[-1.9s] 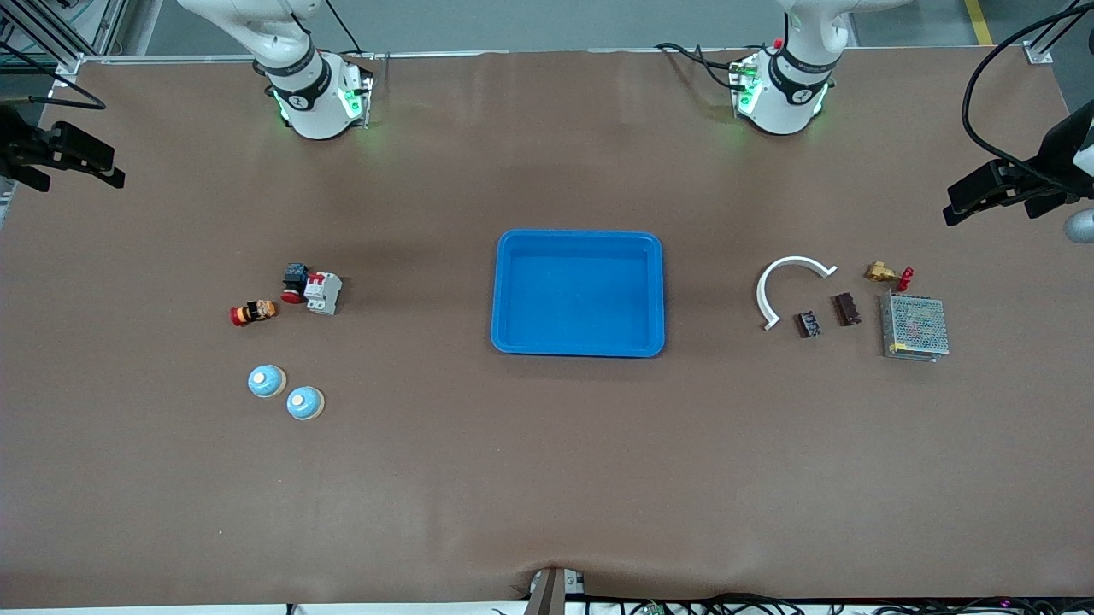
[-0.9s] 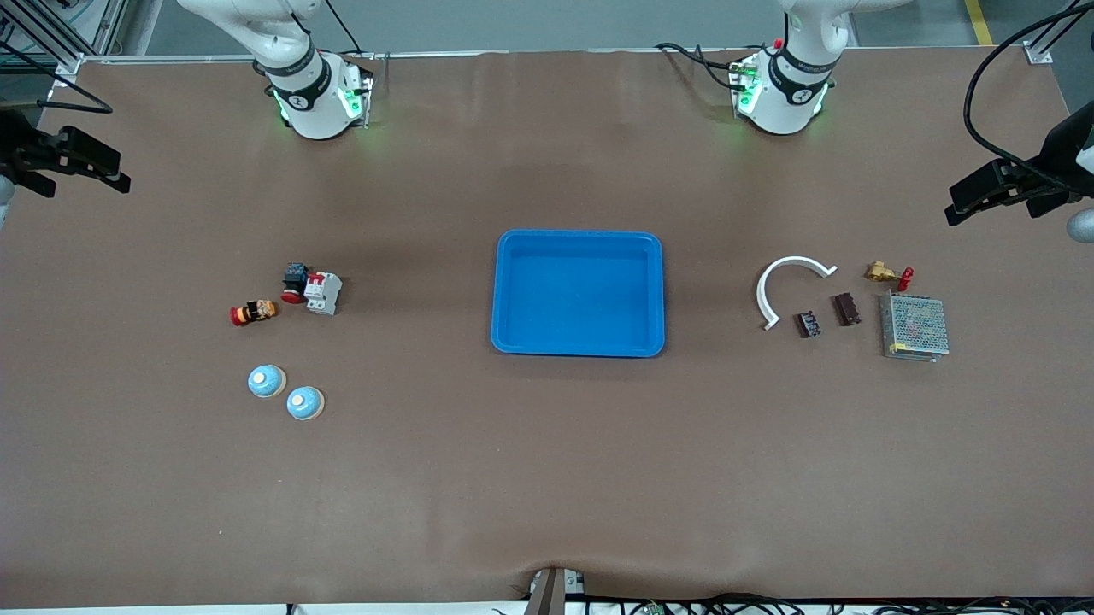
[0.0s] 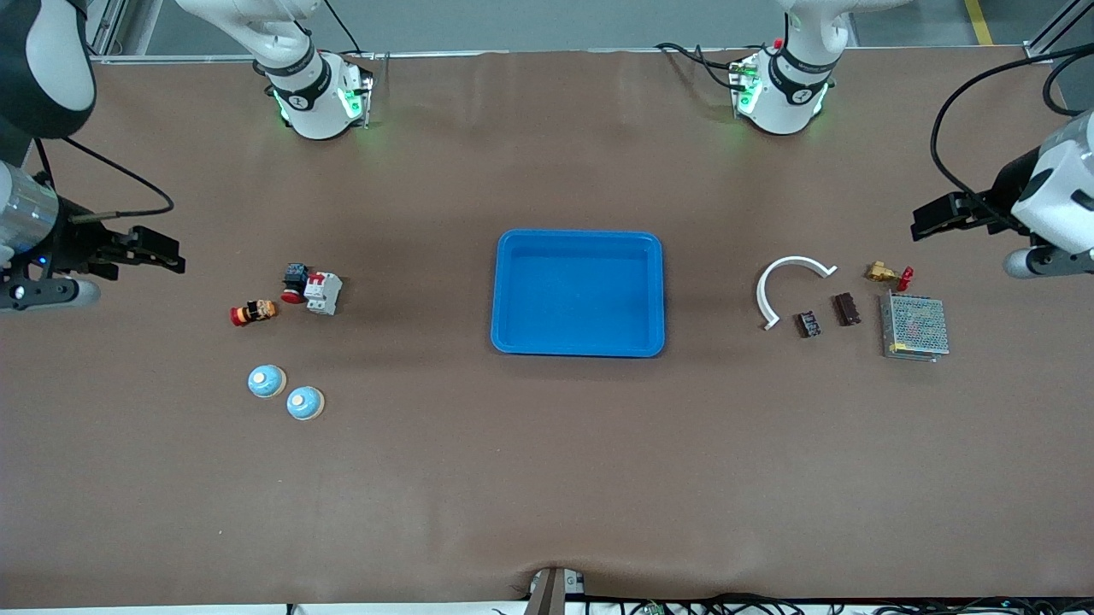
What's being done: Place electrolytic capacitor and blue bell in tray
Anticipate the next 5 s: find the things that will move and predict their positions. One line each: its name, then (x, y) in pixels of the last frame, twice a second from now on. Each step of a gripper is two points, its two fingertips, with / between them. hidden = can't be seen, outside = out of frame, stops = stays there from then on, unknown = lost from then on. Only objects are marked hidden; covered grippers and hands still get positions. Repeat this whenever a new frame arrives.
short black electrolytic capacitor: (809, 325) (809, 325) (809, 325) (809, 325) (809, 325) (809, 325) (809, 325) (798, 322) (781, 319) (765, 316) (708, 298)
robot's left gripper: (915, 235)/(984, 228) (875, 275)/(936, 270) (840, 294)/(892, 283) (820, 303)/(865, 290) (816, 325)/(850, 310) (811, 328)/(839, 313) (799, 328)/(825, 315) (798, 326)/(817, 316) (805, 329)/(818, 323) (786, 326)/(802, 321) (703, 296)/(719, 292)
robot's right gripper: (121, 274)/(182, 268) (162, 320)/(217, 313) (202, 355)/(253, 348) (218, 378)/(268, 372) (249, 397)/(297, 390) (263, 408)/(310, 394) (266, 421)/(311, 398) (271, 420)/(314, 396) (279, 418)/(321, 393) (281, 419)/(322, 395) (289, 417)/(317, 401)

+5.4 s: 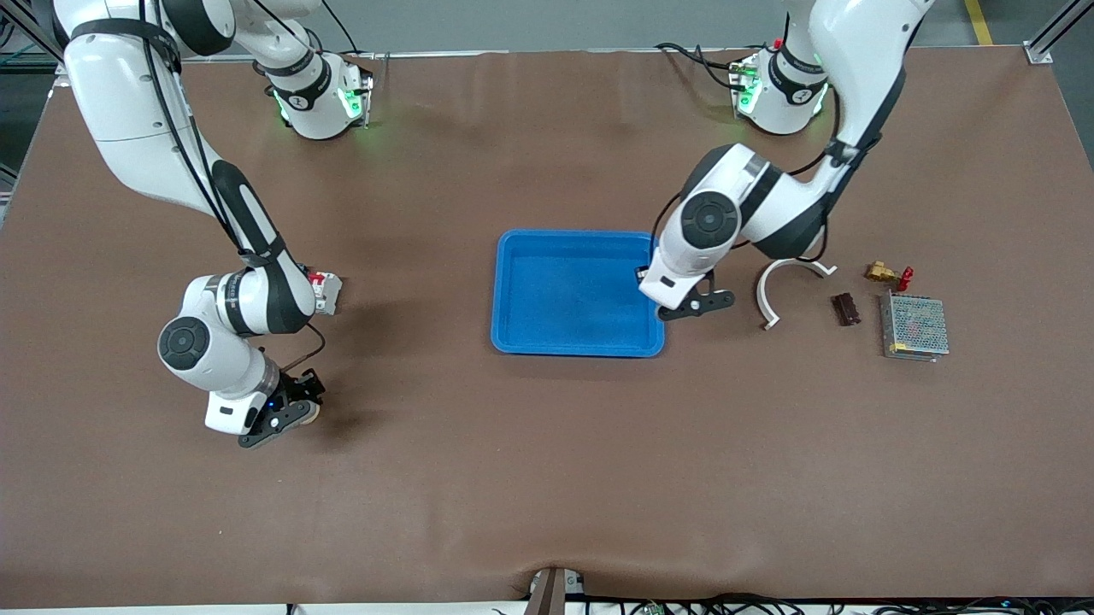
blue bell: (303, 405) (298, 409) (312, 409) (347, 396) (397, 375) (442, 356) (484, 338) (519, 324) (522, 324) stops
robot's left gripper: (659, 281)/(675, 277) (628, 279)/(643, 274) (621, 273)/(636, 268) (624, 272)/(638, 267) (624, 273)/(639, 267) (614, 280)/(651, 265) (625, 283)/(666, 265) (678, 305)/(725, 286) (783, 329)/(831, 312) (819, 331)/(863, 313) (835, 322)/(875, 305)
robot's right gripper: (288, 418)/(316, 401) (284, 422)/(312, 405) (293, 418)/(324, 403) (331, 400)/(363, 392) (381, 378)/(414, 375) (442, 349)/(475, 350) (484, 323)/(516, 326) (501, 322)/(533, 325) (505, 320)/(535, 323) stops

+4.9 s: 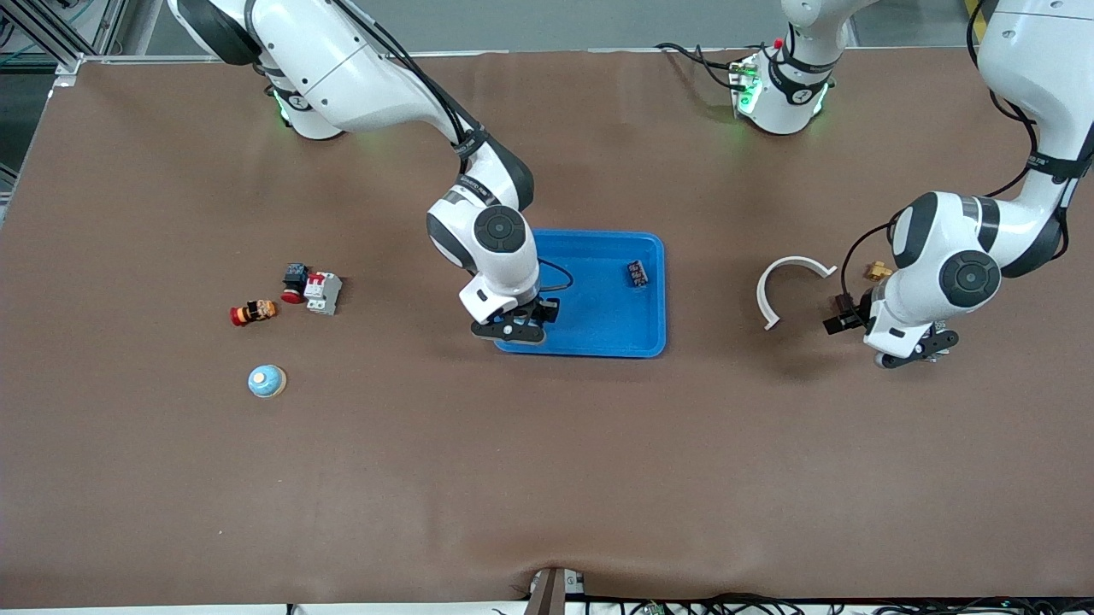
long dark brown electrolytic capacitor: (846, 309) (846, 309) (846, 309) (841, 317) (809, 328) (737, 328) (659, 322) (622, 318) hidden hidden hidden
robot's left gripper: (833, 324)/(875, 307) (834, 315)/(864, 302) (834, 310)/(854, 302) (837, 318)/(851, 312) (816, 337)/(832, 333) (739, 334)/(756, 330) (659, 325)/(675, 320) (630, 321)/(646, 317) (622, 316)/(638, 311) stops
robot's right gripper: (510, 319)/(540, 323) (513, 319)/(543, 322) (508, 317)/(550, 320) (508, 317)/(552, 321) (501, 299)/(547, 303) (472, 263)/(524, 267) (388, 283)/(445, 283) (282, 331)/(341, 323) (231, 366)/(288, 352) (220, 394)/(272, 379) (221, 408)/(268, 391)

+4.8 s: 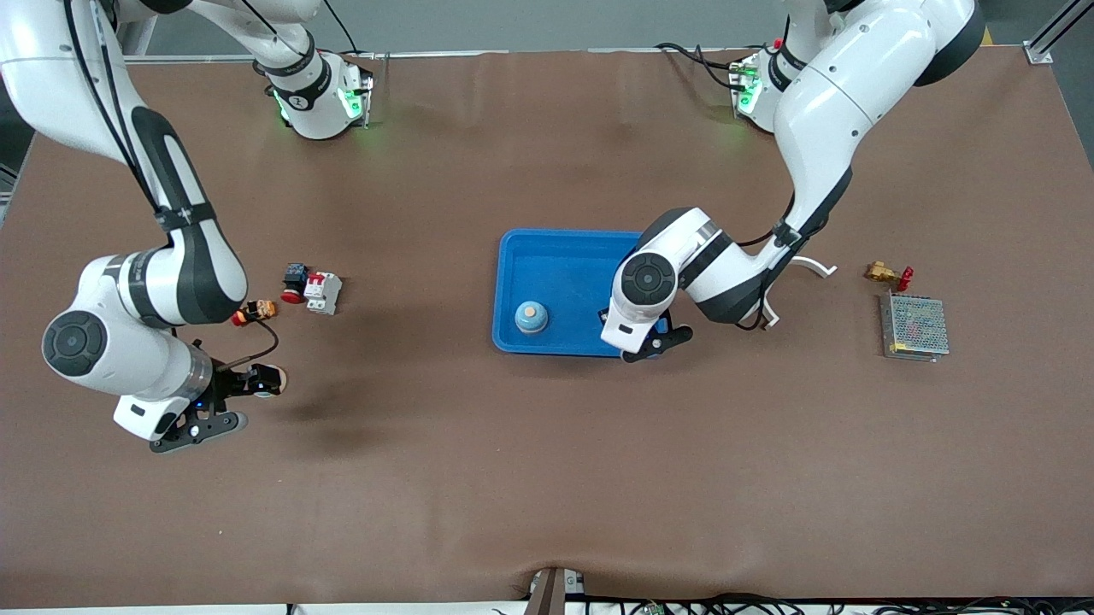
robot's left gripper: (624, 314)/(638, 308) (623, 313)/(638, 306) (614, 325)/(650, 309) (632, 341)/(676, 318) (679, 360)/(728, 341) (721, 367)/(775, 352) (784, 357)/(841, 337) (818, 338)/(879, 315) (846, 311)/(914, 294) (924, 267)/(998, 259) (957, 226)/(1032, 221)
robot's right gripper: (225, 406)/(275, 390) (216, 409)/(263, 389) (188, 400)/(235, 388) (208, 396)/(253, 387) (216, 394)/(261, 385) (225, 389)/(269, 379) (232, 388)/(276, 378) (235, 386)/(279, 375) (236, 387)/(280, 373) (241, 387)/(284, 374) (247, 387)/(281, 377)

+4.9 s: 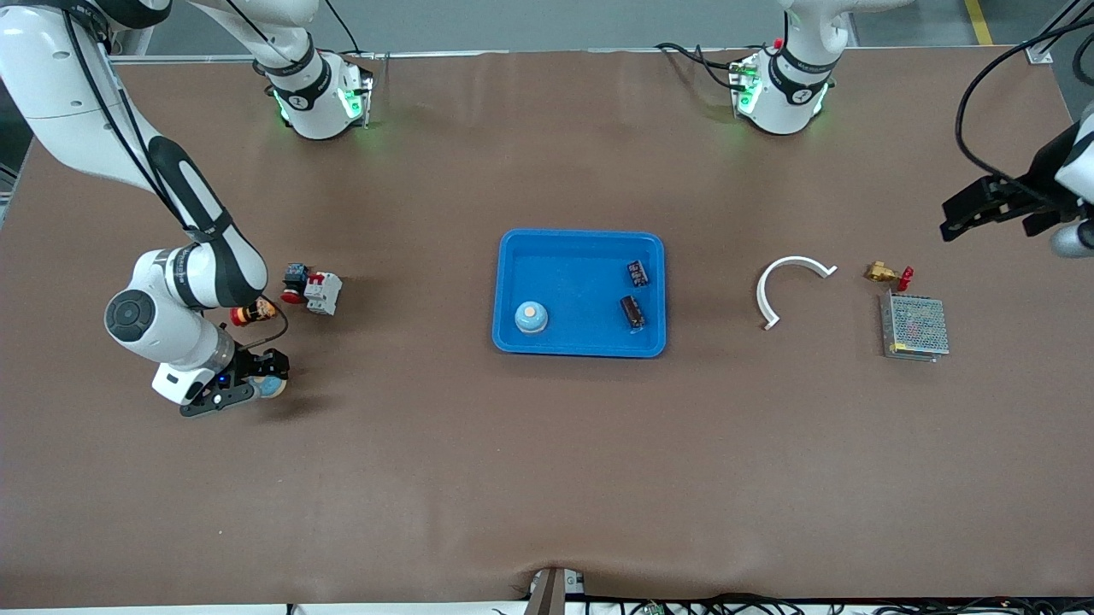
blue bell: (267, 381) (263, 383) (257, 390) (273, 399) (311, 395) (391, 364) (471, 333) (527, 306) (539, 286) (550, 269) (546, 274)
robot's left gripper: (946, 236)/(1021, 231) (965, 205)/(1042, 201) (966, 199)/(1042, 195) (963, 199)/(1038, 195) stops
robot's right gripper: (244, 387)/(283, 375) (249, 387)/(279, 378) (243, 393)/(275, 383) (238, 406)/(273, 396) (292, 402)/(328, 399) (375, 376)/(411, 380) (460, 329)/(494, 336) (502, 296)/(535, 303) (523, 275)/(554, 281) (535, 264)/(566, 269) (529, 271)/(559, 276)

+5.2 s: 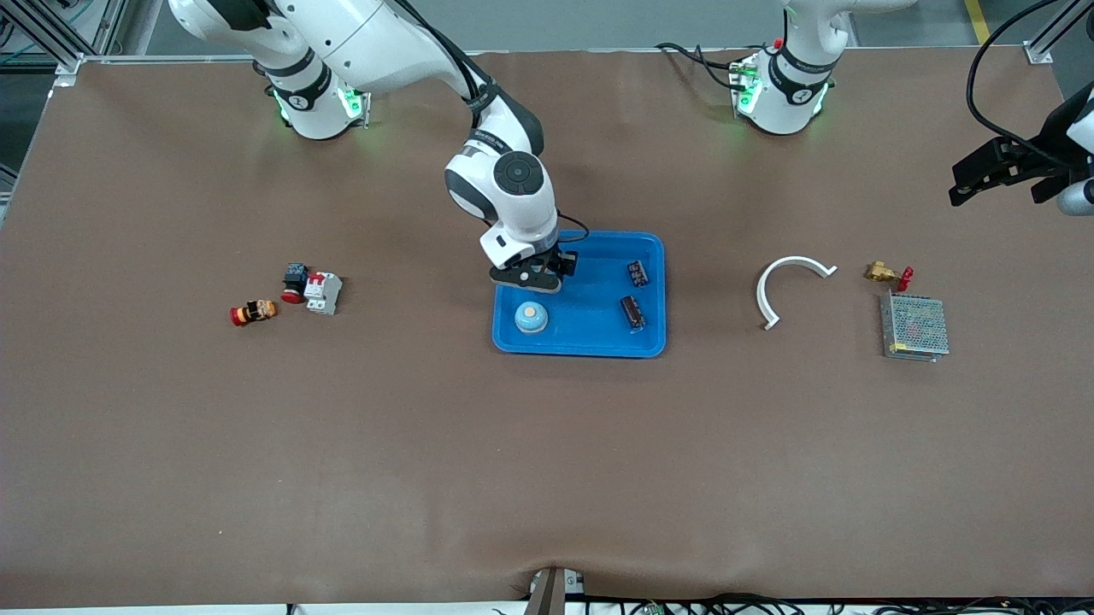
robot's right gripper: (530, 272)/(560, 277) (531, 275)/(560, 280) (525, 273)/(566, 279) (520, 266)/(563, 273) (512, 227)/(560, 234) (472, 170)/(525, 178) (347, 137)/(410, 142) (208, 159)/(275, 159) (112, 177)/(180, 178) (86, 179)/(154, 181) (65, 179)/(135, 182)

